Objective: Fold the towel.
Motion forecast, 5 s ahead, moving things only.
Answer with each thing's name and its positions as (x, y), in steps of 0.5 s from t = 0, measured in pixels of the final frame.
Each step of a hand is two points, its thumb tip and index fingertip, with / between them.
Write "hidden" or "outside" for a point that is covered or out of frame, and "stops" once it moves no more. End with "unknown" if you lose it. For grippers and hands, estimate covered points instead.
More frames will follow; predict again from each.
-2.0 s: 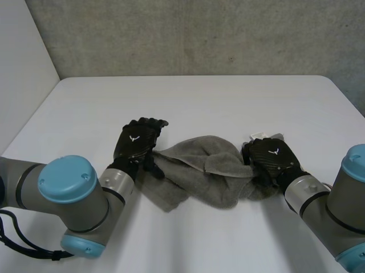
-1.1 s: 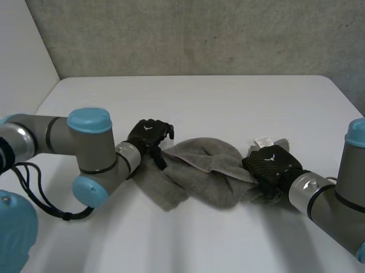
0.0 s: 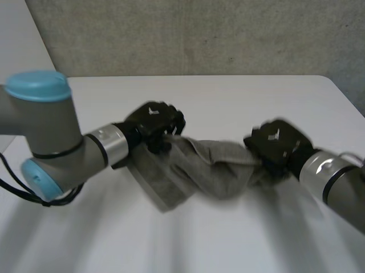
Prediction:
gray towel: (202, 170) (214, 180) (224, 43) (248, 147) (254, 114) (230, 83) (207, 52) (213, 99) (194, 150) (198, 150) (201, 152)
left robot hand: (168, 147)/(177, 134) (154, 149)/(163, 135) outside (132, 139)/(139, 115) (181, 176)/(194, 131) (176, 112)/(186, 79) (171, 48)/(179, 27) (139, 70)/(142, 54) (130, 156)/(136, 143) (122, 151)/(127, 140) (122, 164)/(128, 152)
right robot hand: (268, 171)/(250, 150) (285, 187)/(259, 167) outside (251, 129)/(234, 107) (274, 77)/(257, 46) outside outside (243, 109)/(230, 92) (251, 172)/(236, 154) (274, 181)/(260, 160) (288, 180)/(276, 159)

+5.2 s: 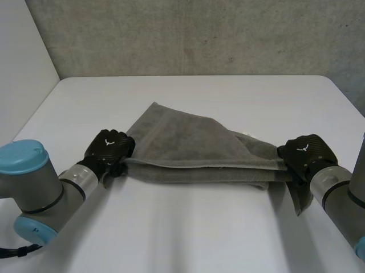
gray towel: (202, 152) (208, 156) (206, 93) (200, 80) (199, 111) (200, 127) (204, 139) (210, 147) (214, 151) (217, 142) (222, 141)
left robot hand: (123, 169)/(128, 157) (118, 172)/(124, 160) outside (120, 86)/(121, 76) (114, 104)/(115, 95) (104, 134)/(106, 125) (90, 147)/(93, 139) (85, 139)/(90, 130) (105, 131)/(110, 121) (124, 118)/(131, 105) (124, 128)/(133, 103)
right robot hand: (294, 179)/(282, 159) (309, 188)/(291, 166) outside (265, 111)/(251, 96) (271, 129)/(257, 113) (280, 160)/(268, 142) (299, 177)/(287, 161) (318, 172)/(302, 158) (306, 152)/(291, 139) (285, 120)/(276, 108) (295, 116)/(284, 101)

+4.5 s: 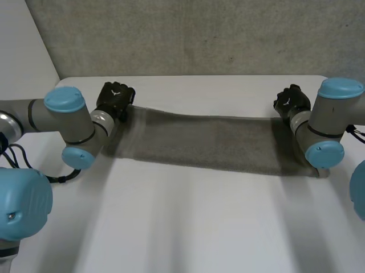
gray towel: (217, 142) (222, 141) (226, 140) (230, 140) (231, 142) (231, 142) (231, 142) (231, 141) (228, 153) (210, 162) (195, 160)
left robot hand: (124, 118)/(131, 105) (124, 128)/(133, 103) (124, 137)/(135, 101) (125, 144)/(136, 102) (125, 148)/(138, 110) (126, 155)/(140, 124) (124, 163)/(138, 138) (118, 156)/(128, 143) (103, 164)/(119, 128) (96, 156)/(112, 105) (125, 153)/(143, 98)
right robot hand: (285, 120)/(276, 108) (295, 116)/(284, 101) (305, 112)/(292, 95) (314, 117)/(297, 95) (325, 131)/(305, 99) (327, 152)/(313, 115) (318, 180)/(307, 149) (327, 164)/(315, 143) (329, 147)/(317, 127) (249, 161)/(234, 142) (208, 174)/(189, 152)

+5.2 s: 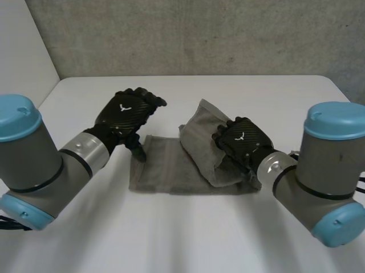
gray towel: (197, 159) (195, 161) (195, 161) (195, 161) (195, 162) (192, 163) (189, 164) (188, 164) (188, 164) (189, 162) (177, 164)
left robot hand: (143, 159)/(165, 104) (112, 150)/(129, 95) (144, 136)/(163, 73) (184, 154)/(196, 118) (189, 166)/(195, 146) (151, 174)/(153, 153) (137, 179)/(134, 161) (132, 184)/(129, 167) (135, 185)/(133, 167) (128, 165)/(132, 111) (119, 136)/(118, 79)
right robot hand: (235, 166)/(216, 142) (165, 181)/(143, 163) (259, 147)/(241, 100) (258, 166)/(241, 130) (250, 182)/(234, 154) (238, 194)/(219, 165) (239, 196)/(220, 168) (245, 195)/(225, 168) (250, 198)/(230, 169) (244, 167)/(224, 140) (184, 179)/(160, 151)

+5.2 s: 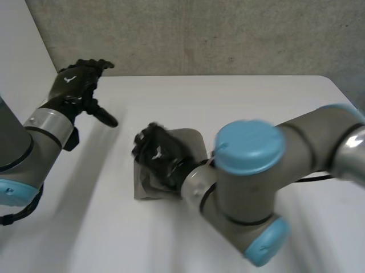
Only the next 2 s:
gray towel: (172, 165) (172, 165) (169, 166) (161, 170) (161, 169)
left robot hand: (116, 124)/(113, 66) (179, 166)/(186, 110) (160, 189)/(166, 141) (146, 195)/(149, 147) (136, 157)/(140, 98)
right robot hand: (160, 183)/(135, 155) (221, 180)/(204, 133) (202, 171)/(191, 129) (190, 178)/(181, 137) (203, 138)/(189, 86)

